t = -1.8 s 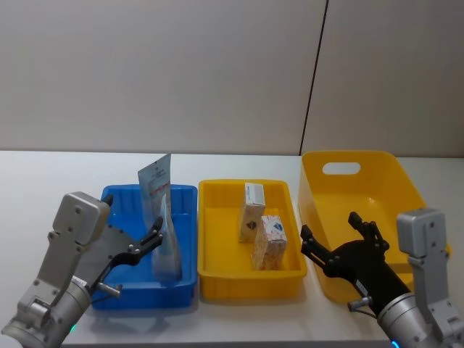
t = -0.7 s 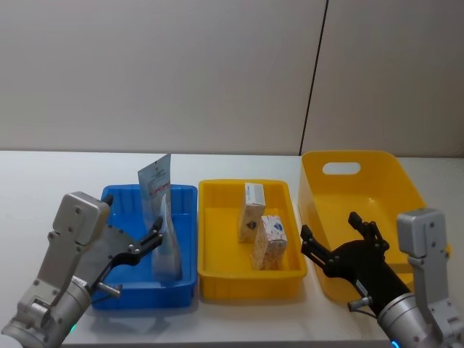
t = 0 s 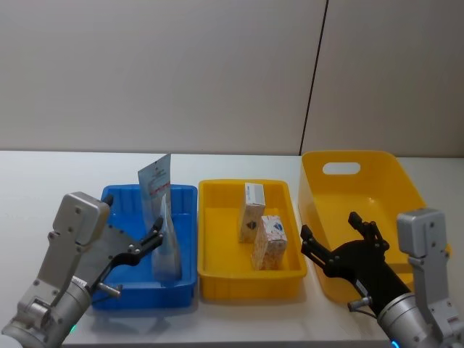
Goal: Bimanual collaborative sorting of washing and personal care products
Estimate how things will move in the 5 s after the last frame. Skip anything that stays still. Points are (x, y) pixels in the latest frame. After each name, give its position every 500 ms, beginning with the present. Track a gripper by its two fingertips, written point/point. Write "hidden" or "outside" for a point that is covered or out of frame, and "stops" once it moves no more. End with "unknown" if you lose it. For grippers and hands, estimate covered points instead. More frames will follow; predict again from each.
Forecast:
light blue cleanser tube: (166, 244) (166, 244) (166, 244) (166, 244) (166, 244) (166, 241) (164, 238) (163, 235) (160, 231) (154, 216) (156, 194)
robot's left gripper: (113, 198)/(159, 221) (120, 220)/(165, 242) (127, 244)/(170, 266) (140, 243)/(180, 262) (148, 235)/(186, 251) (150, 227)/(187, 241) (153, 225)/(183, 236) (158, 226)/(177, 233) (159, 225)/(175, 231) (154, 211)/(167, 215) (156, 181)/(168, 186)

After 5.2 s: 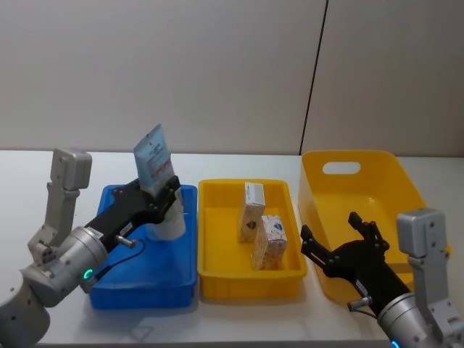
light blue cleanser tube: (160, 184) (188, 187) (210, 197) (216, 200) (219, 202) (219, 202) (219, 202) (221, 202) (223, 203) (225, 204) (268, 179)
robot's left gripper: (164, 174)/(177, 179) (196, 179)/(207, 186) (221, 191)/(230, 198) (228, 195)/(236, 202) (230, 196)/(238, 203) (230, 196)/(239, 203) (230, 196)/(239, 203) (230, 196)/(239, 203) (230, 196)/(238, 203) (229, 193)/(244, 206) (223, 190)/(248, 211)
robot's right gripper: (304, 227)/(351, 213) (304, 227)/(351, 213) (289, 236)/(334, 218) (263, 258)/(304, 234) (243, 258)/(285, 234) (215, 250)/(257, 228) (197, 243)/(240, 221) (189, 233)/(224, 216) (189, 229)/(215, 216) (197, 227)/(221, 216) (223, 217)/(248, 208)

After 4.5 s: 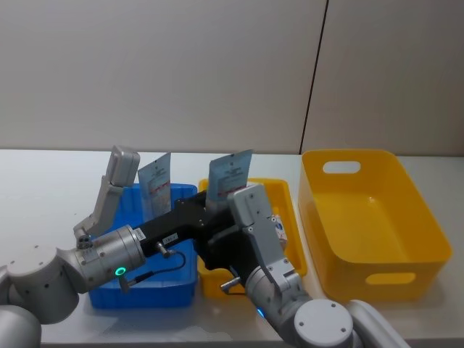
light blue cleanser tube: (225, 204) (268, 179) (310, 153) (360, 136) (388, 155) (401, 171) (405, 178) (387, 208) (381, 220) stops
robot's right gripper: (197, 227)/(221, 216) (223, 217)/(248, 208) (262, 172)/(287, 165) (325, 143)/(352, 138) (357, 170)/(383, 164) (372, 187)/(397, 183) (376, 191)/(401, 188) (371, 192)/(408, 189) (366, 194)/(413, 190) (365, 186)/(413, 183) (364, 151)/(414, 152)

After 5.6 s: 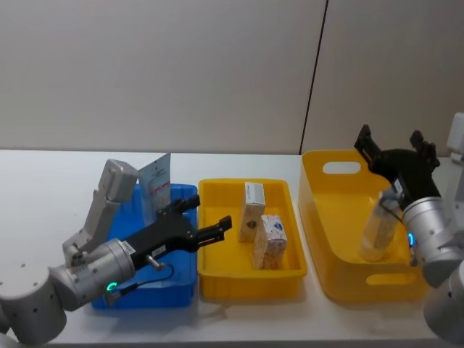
robot's left gripper: (200, 200)/(231, 221) (177, 204)/(212, 226) (153, 204)/(192, 227) (127, 201)/(171, 224) (112, 197)/(159, 221) stops
robot's right gripper: (365, 127)/(414, 130) (335, 172)/(383, 167) (306, 222)/(353, 209) (304, 227)/(351, 213) (301, 226)/(348, 212) (279, 217)/(325, 205) (256, 223)/(301, 212) (250, 229)/(293, 219) (247, 231)/(289, 221) (251, 230)/(280, 223) (258, 229)/(272, 225)

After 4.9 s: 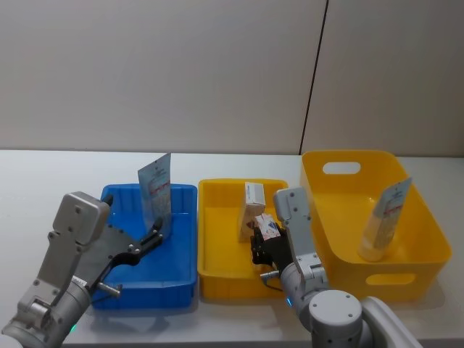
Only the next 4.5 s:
pink patterned soap box: (266, 242) (265, 229) (267, 185) (297, 174) (333, 174) (370, 175) (372, 193) (361, 221) (345, 247) (343, 247)
robot's right gripper: (258, 229)/(272, 225) (258, 215)/(272, 212) (262, 164)/(277, 163) (313, 119)/(328, 120) (349, 138)/(365, 137) (367, 152)/(383, 150) (372, 172)/(387, 170) (365, 184)/(385, 181) (353, 189)/(395, 183) (344, 195)/(391, 186)

